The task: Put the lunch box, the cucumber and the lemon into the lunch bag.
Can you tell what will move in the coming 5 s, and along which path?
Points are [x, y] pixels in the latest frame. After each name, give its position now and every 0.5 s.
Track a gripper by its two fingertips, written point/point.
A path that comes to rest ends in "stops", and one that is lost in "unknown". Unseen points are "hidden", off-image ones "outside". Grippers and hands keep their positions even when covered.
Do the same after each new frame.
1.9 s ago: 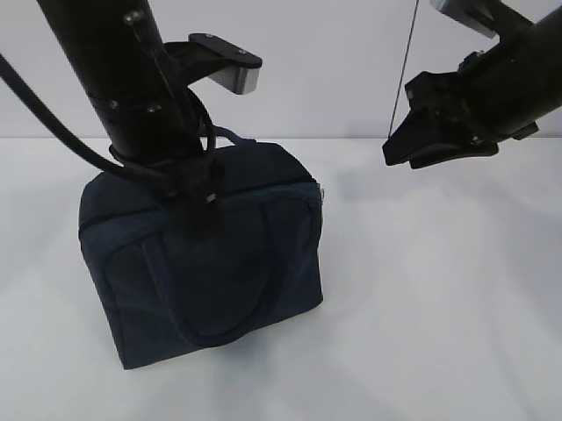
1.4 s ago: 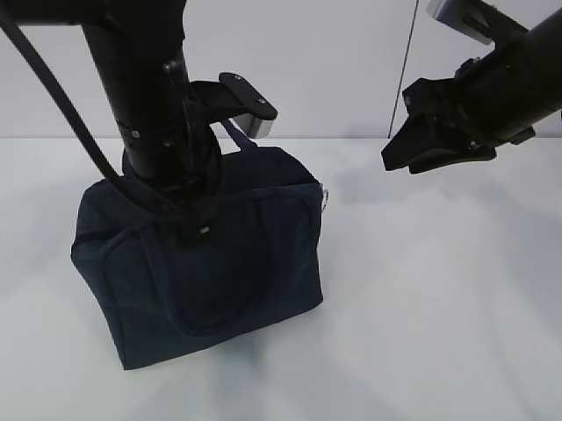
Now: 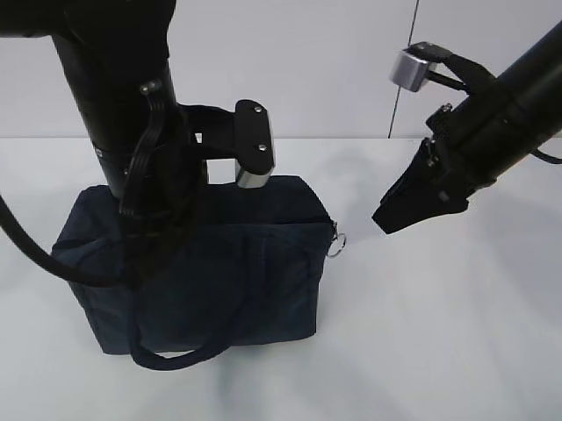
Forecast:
robot's right gripper: [378, 225]/[385, 213] [375, 209]/[382, 193] [361, 225]/[373, 199] [368, 233]/[365, 195] [356, 252]/[349, 213] [343, 269]/[336, 231] [338, 265]/[333, 228] [342, 272]/[336, 235] [341, 264]/[337, 237] [337, 260]/[334, 233] [336, 262]/[334, 242]

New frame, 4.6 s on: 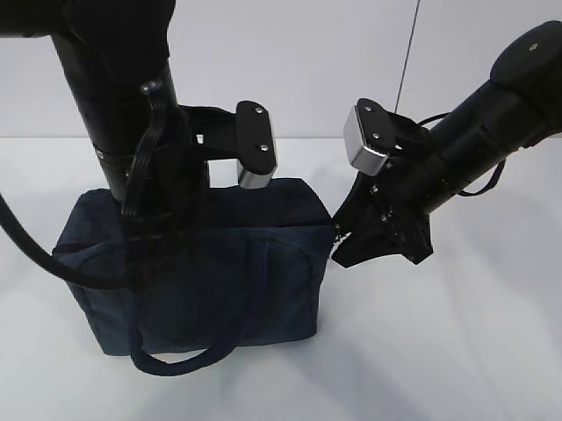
robot's left gripper: [179, 262]/[179, 262] [179, 262]/[179, 262] [179, 262]/[179, 262] [179, 262]/[179, 262] [187, 246]/[187, 246] [182, 241]/[182, 241] [179, 231]/[179, 232] [174, 224]/[174, 224] [174, 223]/[174, 223] [175, 223]/[175, 223] [180, 228]/[180, 228]
robot's right gripper: [337, 260]/[334, 233] [336, 262]/[334, 243] [334, 263]/[333, 250] [335, 260]/[335, 260] [336, 263]/[336, 263] [338, 264]/[338, 264] [337, 277]/[337, 277] [338, 288]/[338, 288] [344, 295]/[344, 295] [344, 295]/[344, 295] [340, 289]/[340, 289]

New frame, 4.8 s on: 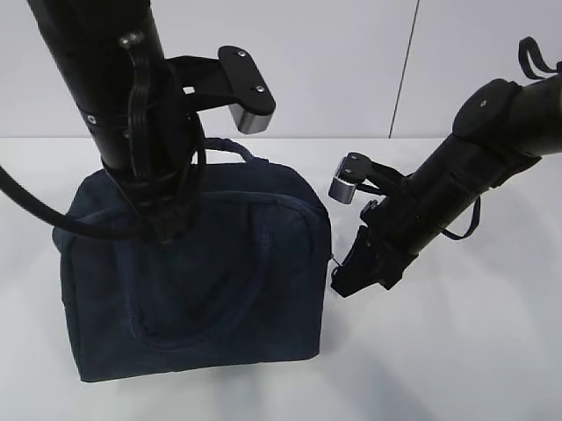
dark blue lunch bag: [193, 265] [193, 269] [192, 272] [193, 280] [192, 292] stops
robot's left gripper: [177, 225]/[177, 225] [185, 233]/[185, 233] [185, 233]/[186, 235] [190, 231]/[194, 243] [185, 217]/[205, 255] [155, 175]/[186, 208] [10, 123]/[52, 136] outside outside stops
robot's right gripper: [342, 291]/[342, 291] [337, 286]/[337, 286] [339, 294]/[345, 281] [375, 303]/[384, 288] [386, 243]/[404, 235] [404, 214]/[427, 206] [421, 161]/[447, 155] [458, 109]/[489, 103] outside outside outside

